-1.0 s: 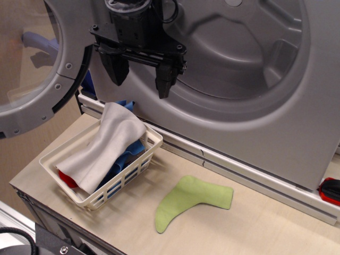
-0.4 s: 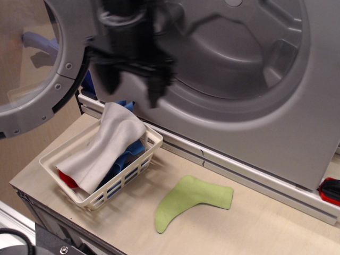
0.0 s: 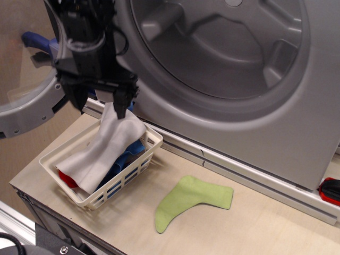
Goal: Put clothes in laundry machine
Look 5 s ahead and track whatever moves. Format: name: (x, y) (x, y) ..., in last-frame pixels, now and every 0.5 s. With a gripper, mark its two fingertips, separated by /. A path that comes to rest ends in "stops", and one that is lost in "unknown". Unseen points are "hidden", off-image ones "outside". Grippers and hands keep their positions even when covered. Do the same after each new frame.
white cloth: (104, 148) (104, 148) (105, 149) (106, 152) (104, 153) (103, 123) (117, 79) (161, 54) (206, 43) (222, 42) (224, 49)
blue cloth: (120, 149) (120, 150) (121, 151) (120, 154) (117, 159) (114, 139) (125, 107) (172, 86) (217, 74) (234, 66) (237, 64)
red cloth: (90, 168) (90, 168) (91, 169) (93, 171) (92, 170) (88, 143) (99, 104) (144, 83) (189, 66) (206, 63) (204, 69)
cream plastic basket: (102, 163) (102, 163) (102, 163) (102, 163) (100, 165) (93, 166) stops
black robot gripper: (79, 109)/(121, 118) (68, 136)/(109, 141) (79, 167)/(120, 169) (84, 171)/(121, 174) (88, 175)/(106, 179) (82, 147)/(101, 152) (93, 107)/(113, 112) (140, 86)/(159, 92) (186, 70)/(205, 74) (203, 66)/(224, 69) (201, 72)/(233, 74)

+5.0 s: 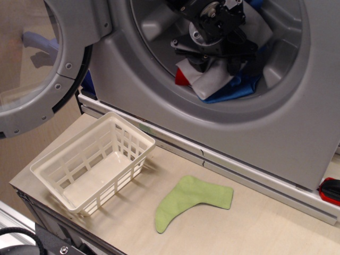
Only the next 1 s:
black robot gripper: (201, 72)/(233, 74) (194, 67)/(234, 72) (187, 63)/(234, 70)

